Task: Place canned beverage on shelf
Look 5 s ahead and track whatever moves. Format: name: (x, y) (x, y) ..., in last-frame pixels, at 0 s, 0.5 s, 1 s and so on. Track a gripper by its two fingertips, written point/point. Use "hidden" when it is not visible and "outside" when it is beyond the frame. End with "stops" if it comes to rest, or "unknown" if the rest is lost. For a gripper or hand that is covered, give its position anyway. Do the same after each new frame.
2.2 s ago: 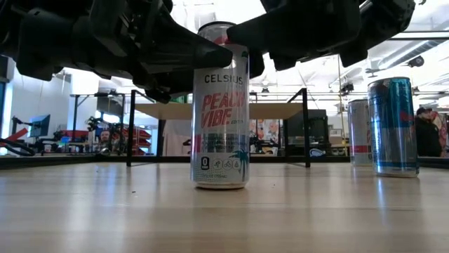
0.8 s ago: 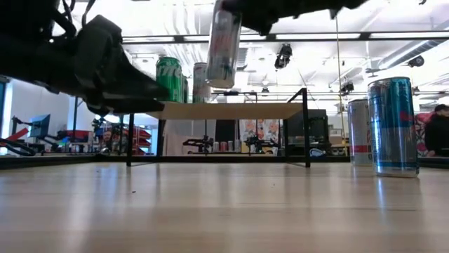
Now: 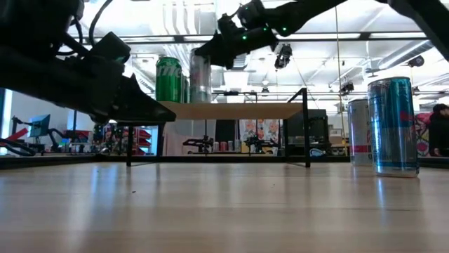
robot's left gripper: (165, 123)/(174, 119) (167, 120)/(178, 118) (166, 122)/(177, 119) (166, 122)/(177, 119) (163, 120)/(176, 118) (163, 120)/(176, 118) (163, 120)/(176, 118) (168, 122)/(182, 120) (188, 133)/(203, 136) stops
robot's right gripper: (196, 53)/(199, 61) (199, 54)/(200, 60) (199, 54)/(199, 61) (198, 54)/(198, 61) (201, 41)/(201, 51) (225, 43)/(232, 53) (264, 45)/(272, 53) (328, 84)/(341, 84) (348, 106)/(362, 104) (361, 119)/(374, 117) (349, 116)/(360, 115)

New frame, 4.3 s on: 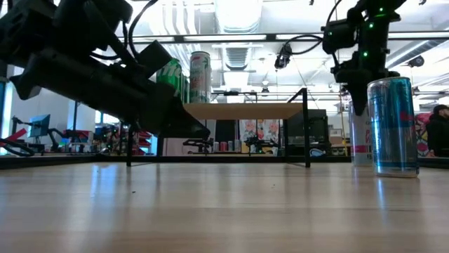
white Celsius Peach Vibe can: (362, 133) (358, 133) (354, 133) (354, 133) (349, 110) (327, 103) (278, 108) (259, 118) (259, 123) stops
robot's left gripper: (191, 131)/(207, 134) (190, 132)/(206, 136) (190, 132)/(206, 136) (190, 131)/(206, 135) (188, 129)/(205, 134) (188, 128)/(205, 133) (188, 131)/(205, 133) (192, 126)/(209, 127) (200, 126)/(216, 125) (220, 92)/(241, 80) (236, 100)/(267, 97)
robot's right gripper: (359, 115)/(372, 113) (354, 116)/(364, 115) (345, 116)/(358, 115) (348, 115)/(358, 115) (343, 84)/(354, 90) (327, 75)/(338, 82) (267, 86)/(280, 90) (247, 86)/(263, 91) (242, 76)/(260, 84) (262, 28)/(277, 38) (309, 46)/(321, 54)

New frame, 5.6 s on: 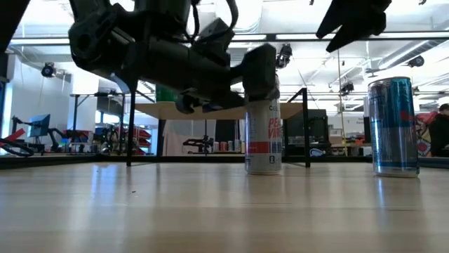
white Celsius Peach Vibe can: (262, 123) (260, 122) (277, 117) (293, 111) (309, 106) (272, 70) (226, 51) (203, 68) (197, 69) (199, 72) (198, 72)
robot's left gripper: (246, 102)/(275, 95) (252, 111)/(274, 107) (299, 98)/(314, 91) (307, 91)/(320, 81) (308, 90)/(320, 79) (263, 85)/(279, 70) (177, 98)/(188, 85) (189, 86)/(201, 75) stops
robot's right gripper: (318, 39)/(327, 52) (312, 36)/(319, 49) (329, 44)/(311, 61) (323, 51)/(302, 70) (312, 56)/(297, 71) (277, 36)/(271, 50) (219, 19)/(226, 29) (197, 44)/(204, 52) (191, 48)/(199, 56) (192, 50)/(201, 60) (198, 21)/(207, 35)

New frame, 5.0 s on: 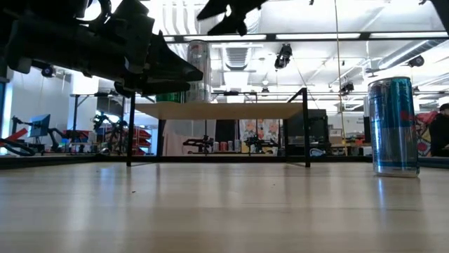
blue Red Bull can: (393, 127) (393, 127) (393, 127) (393, 127) (393, 127) (393, 127) (393, 127) (389, 127) (309, 54) (267, 70) (243, 82)
robot's left gripper: (189, 87)/(201, 78) (157, 64)/(169, 54) (128, 42)/(125, 19) (150, 83)/(160, 81) (196, 104)/(207, 98) (195, 110)/(207, 107) (195, 110)/(207, 107) (195, 111)/(207, 108) (196, 112)/(209, 110) (196, 113)/(210, 110) (194, 118)/(207, 118)
robot's right gripper: (198, 21)/(207, 35) (227, 6)/(231, 23) outside/(269, 21) (322, 42)/(321, 63) (397, 54)/(378, 69) (419, 59)/(382, 78) (420, 90)/(378, 101) (397, 97)/(376, 104) (313, 29)/(312, 42) (247, 45)/(254, 51) (241, 74)/(248, 77)

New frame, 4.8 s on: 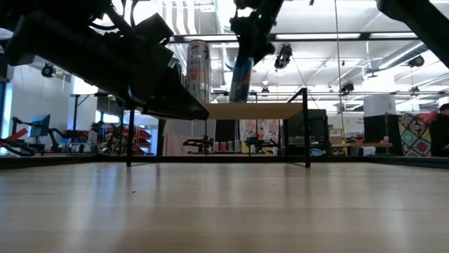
blue Red Bull can: (241, 80) (246, 84) (249, 82) (253, 81) (255, 80) (255, 80) (252, 80) (248, 79) (244, 81) (236, 83) (228, 86)
robot's left gripper: (193, 117)/(206, 116) (195, 120)/(209, 121) (197, 122)/(212, 124) (198, 123)/(212, 125) (188, 120)/(202, 122) (163, 108)/(177, 107) (163, 110)/(177, 106) (162, 112)/(172, 109) (162, 112)/(171, 109) (162, 112)/(172, 109) (158, 115)/(167, 113)
robot's right gripper: (240, 67)/(247, 71) (245, 72)/(251, 76) (255, 68)/(260, 73) (247, 64)/(255, 70) (252, 37)/(260, 46) (264, 45)/(270, 55) (257, 65)/(261, 76) (244, 74)/(249, 85) (242, 77)/(245, 84) (229, 80)/(234, 87) (219, 86)/(224, 92)

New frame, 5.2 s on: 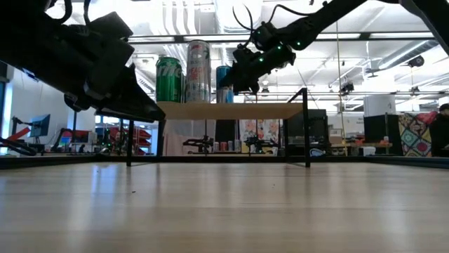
robot's left gripper: (154, 118)/(163, 117) (154, 114)/(164, 112) (151, 115)/(163, 114) (159, 110)/(172, 111) (202, 89)/(212, 82) (225, 98)/(238, 91) (233, 95)/(248, 87) (227, 88)/(242, 74) (227, 87)/(241, 72) (231, 93)/(241, 78) (230, 96)/(241, 80)
robot's right gripper: (220, 85)/(225, 91) (222, 80)/(228, 87) (249, 64)/(256, 73) (302, 52)/(303, 67) (375, 19)/(357, 51) outside/(446, 104) outside outside outside outside outside

